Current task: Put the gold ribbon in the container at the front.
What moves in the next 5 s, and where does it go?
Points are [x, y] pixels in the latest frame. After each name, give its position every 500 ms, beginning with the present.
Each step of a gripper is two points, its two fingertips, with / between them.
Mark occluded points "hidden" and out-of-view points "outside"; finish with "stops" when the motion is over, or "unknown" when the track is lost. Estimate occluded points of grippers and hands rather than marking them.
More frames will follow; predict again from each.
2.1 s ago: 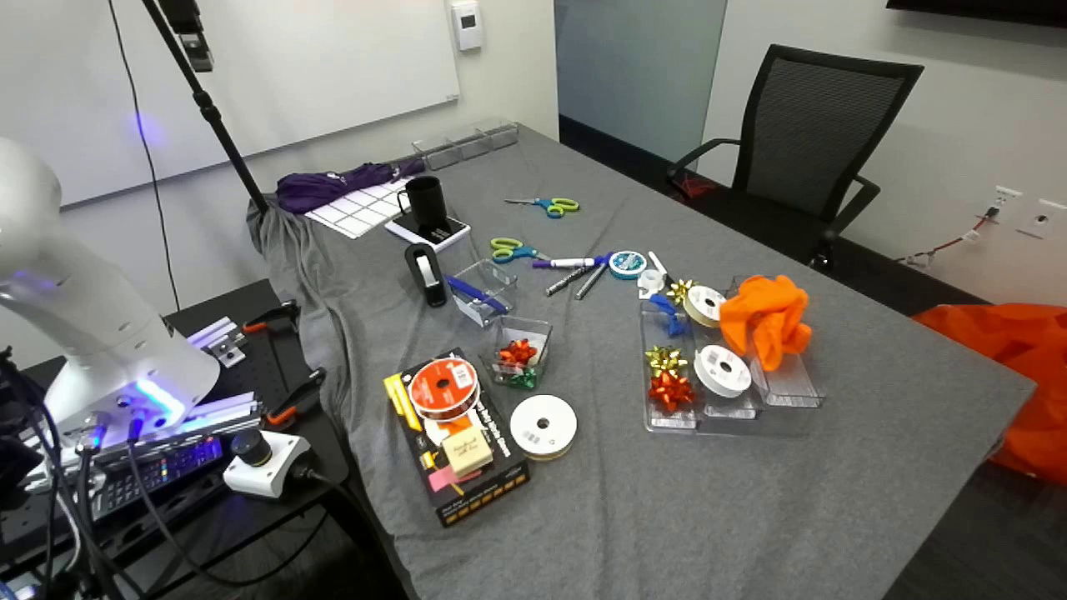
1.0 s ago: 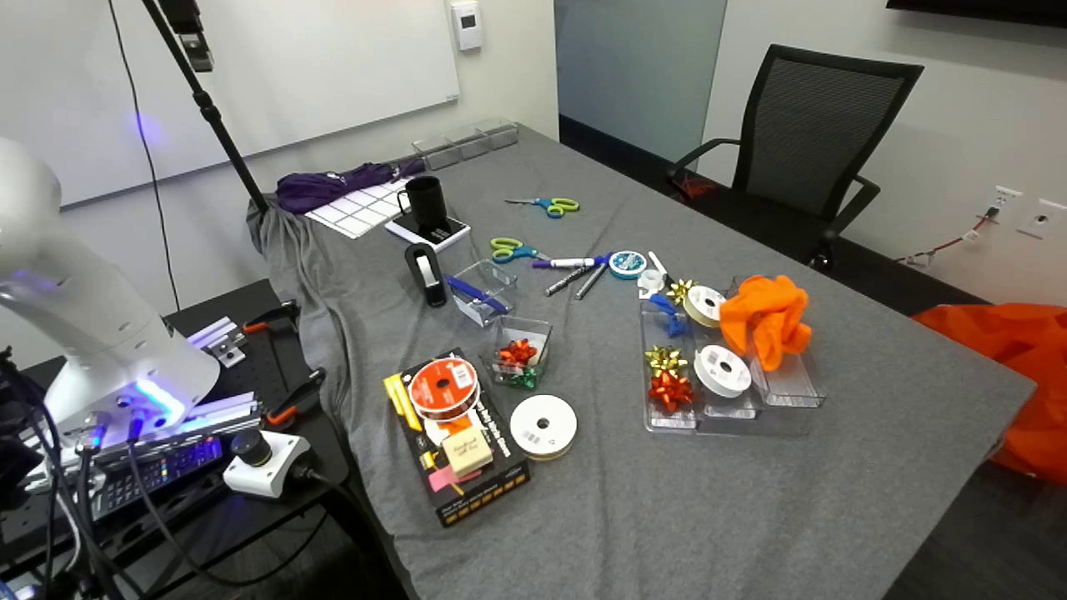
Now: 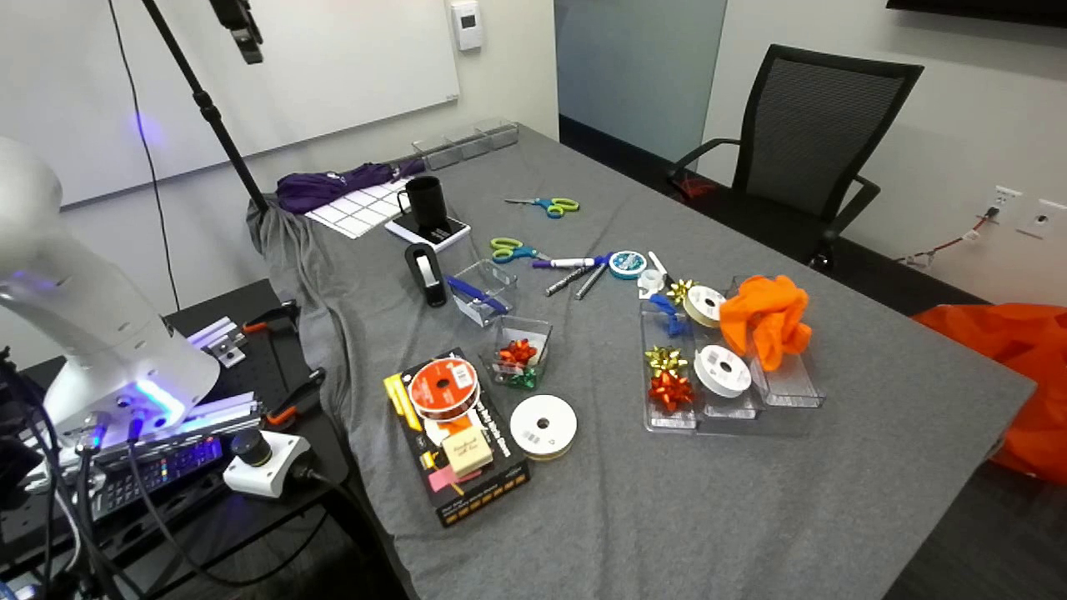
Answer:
gripper: [258, 58]/[257, 42] [380, 56]/[374, 35] [473, 62]/[467, 43] [494, 66]/[486, 48] [509, 76]/[501, 52] [565, 137]/[557, 110] [622, 186]/[611, 159] [626, 188]/[614, 162] [620, 223]/[610, 197] [654, 272]/[641, 244] [678, 332]/[663, 300]

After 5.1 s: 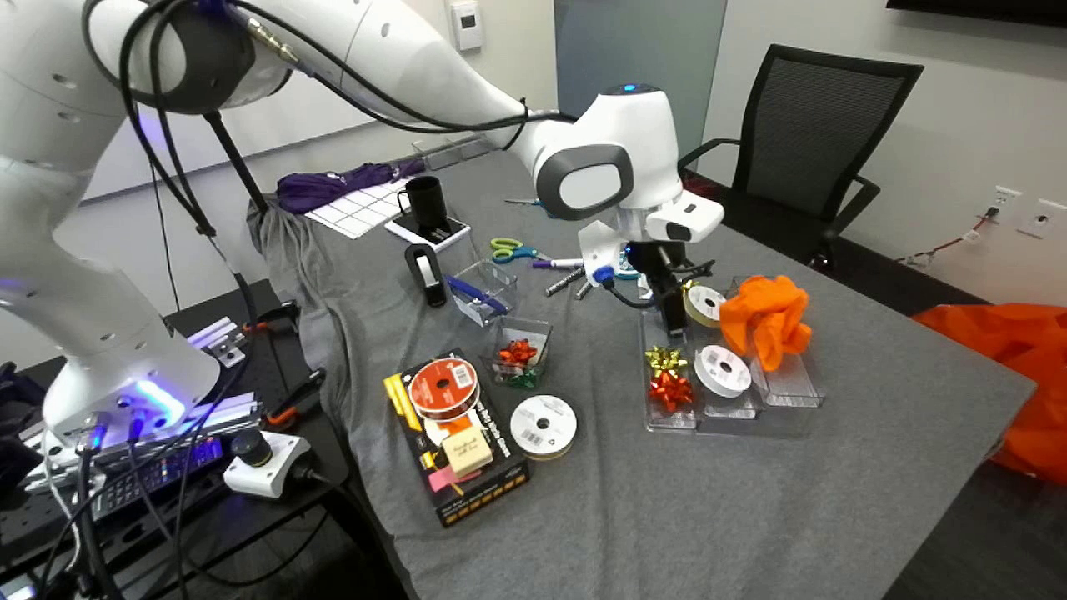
red gift bow: [670, 390] [670, 390] [670, 390] [670, 390] [670, 388] [669, 378] [668, 369] [666, 368] [665, 380] [663, 393] [662, 400]
gripper: [678, 341]/[662, 310] [680, 360]/[664, 329] [686, 376]/[668, 343] [688, 375]/[668, 343] [687, 375]/[668, 343] [660, 381]/[647, 348] [647, 365]/[643, 349] [645, 354]/[644, 351] [647, 350]/[646, 344] [646, 352]/[642, 325] [653, 371]/[647, 330]

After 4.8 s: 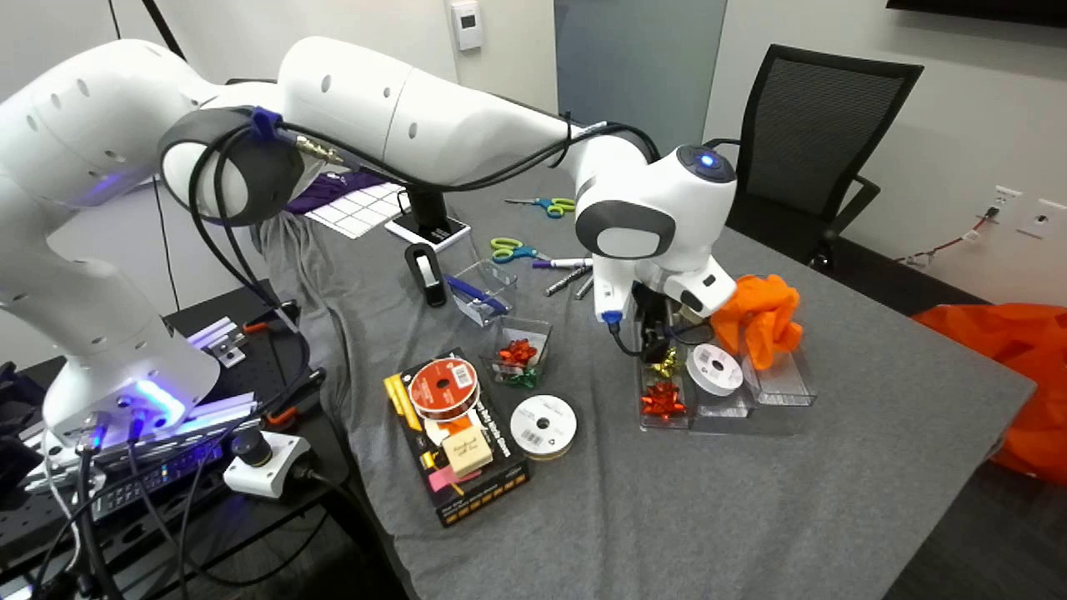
gold gift bow: [660, 362] [659, 358] [659, 354] [659, 352] [650, 333] [642, 337] [638, 340] [638, 345] [631, 356] [611, 344] [572, 350]
gripper: [645, 365]/[639, 325] [665, 371]/[658, 330] [669, 367]/[665, 348] [669, 360]/[669, 359] [663, 347]/[663, 346] [653, 344]/[652, 343] [652, 352]/[651, 351] [650, 356]/[650, 354] [644, 372]/[644, 371] [627, 352]/[626, 351] [586, 362]/[585, 361]

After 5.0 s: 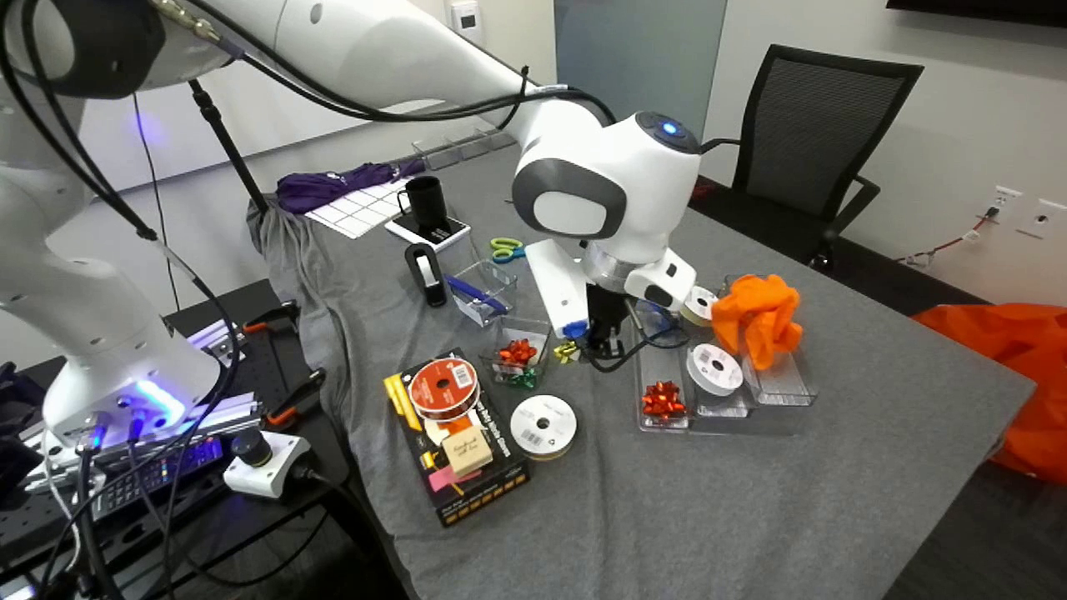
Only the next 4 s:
gold gift bow: [572, 350] [517, 350] [518, 352] [512, 343] [505, 333] [505, 346] stops
gripper: [586, 362]/[585, 361] [533, 361]/[532, 360] [534, 360]/[534, 359] [527, 340]/[526, 339] [513, 347]/[511, 341] [512, 360]/[505, 328] [507, 357]/[497, 311] [513, 327]/[503, 280] [547, 299]/[534, 255]

